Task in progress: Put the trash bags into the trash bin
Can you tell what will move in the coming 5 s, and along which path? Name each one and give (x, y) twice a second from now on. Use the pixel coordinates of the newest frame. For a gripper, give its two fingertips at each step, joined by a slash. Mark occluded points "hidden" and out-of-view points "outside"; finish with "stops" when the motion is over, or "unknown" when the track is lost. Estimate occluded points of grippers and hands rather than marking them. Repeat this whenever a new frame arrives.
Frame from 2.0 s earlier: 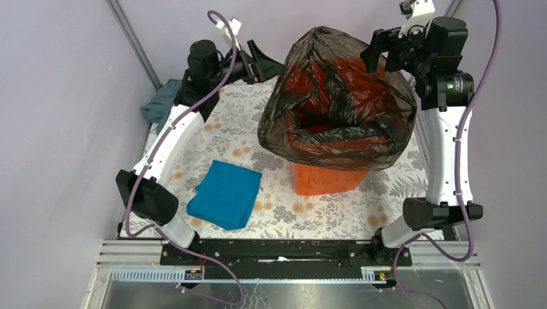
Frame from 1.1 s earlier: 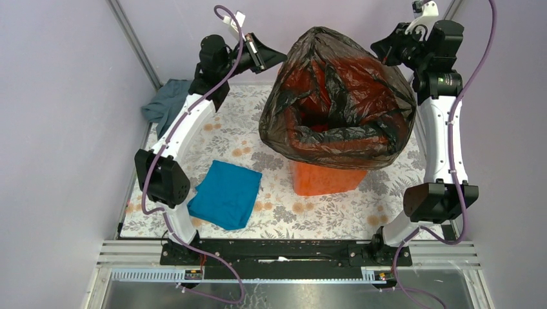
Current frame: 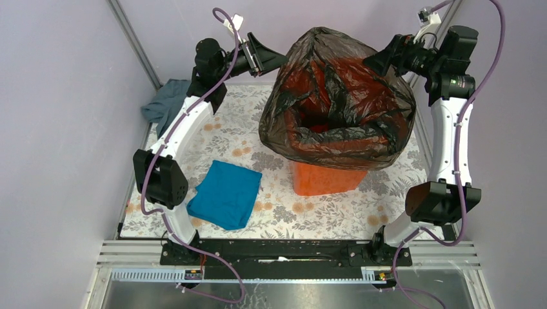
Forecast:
dark translucent trash bag: (337, 102) (338, 103) (339, 105) (340, 110) (339, 112) (339, 112) (339, 112) (339, 112) (341, 113) stops
robot's left gripper: (284, 61)/(288, 57) (288, 58)/(288, 58) (284, 59)/(284, 59) (281, 93)/(281, 93) (283, 99)/(283, 99) (264, 100)/(267, 90) (269, 121)/(270, 111) (280, 132)/(281, 123) (287, 137)/(289, 131) (294, 137)/(294, 137) (287, 156)/(287, 156)
robot's right gripper: (364, 61)/(380, 57) (373, 54)/(373, 54) (374, 57)/(374, 57) (377, 61)/(378, 61) (385, 73)/(385, 74) (400, 78)/(403, 94) (393, 88)/(395, 98) (392, 95)/(392, 95) (383, 114)/(383, 114) (379, 120)/(379, 120) (380, 128)/(380, 128)

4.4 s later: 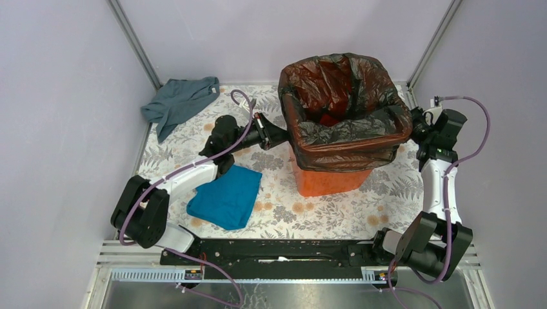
robot's left gripper: (294, 135)/(294, 135) (288, 156)/(288, 156) (288, 143)/(288, 143) (288, 148)/(288, 148) (288, 149)/(288, 149) (287, 148)/(289, 147) (286, 148)/(289, 146) (284, 149)/(291, 145) (282, 149)/(290, 146) stops
robot's right gripper: (379, 120)/(379, 120) (380, 128)/(380, 128) (381, 140)/(382, 141) (408, 79)/(430, 95) (312, 99)/(331, 96) (305, 107)/(325, 104) (329, 107)/(357, 103) (334, 147)/(349, 144) (320, 150)/(336, 147) (332, 100)/(362, 96) (357, 114)/(376, 111)

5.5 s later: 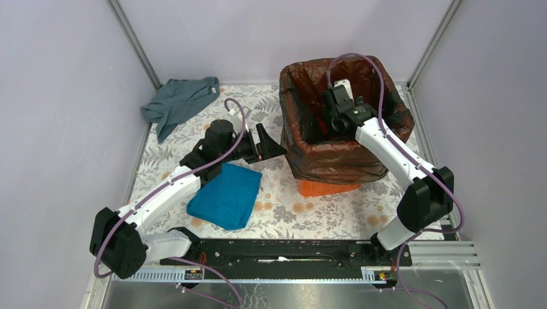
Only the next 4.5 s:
dark translucent trash bag: (344, 120) (344, 120) (343, 120) (348, 122) (373, 131) (384, 134) (399, 137) (421, 142) stops
orange trash bin: (344, 124) (344, 124) (344, 124) (349, 126) (373, 134) (385, 136) (399, 139) (419, 144) stops
robot's left gripper: (273, 155)/(286, 150) (250, 146)/(267, 142) (256, 136)/(263, 121) (290, 137)/(292, 121) (315, 151)/(319, 135) (318, 165)/(323, 149) (336, 177)/(342, 161) (340, 183)/(347, 169) (278, 131)/(294, 125) (139, 96)/(163, 99)
robot's right gripper: (339, 129)/(360, 124) (334, 104)/(364, 101) (346, 126)/(370, 116) (344, 141)/(365, 129) (349, 144)/(371, 131) (359, 149)/(382, 135) (360, 151)/(383, 139) (364, 153)/(387, 141) (396, 144)/(423, 134) (401, 123)/(433, 118)

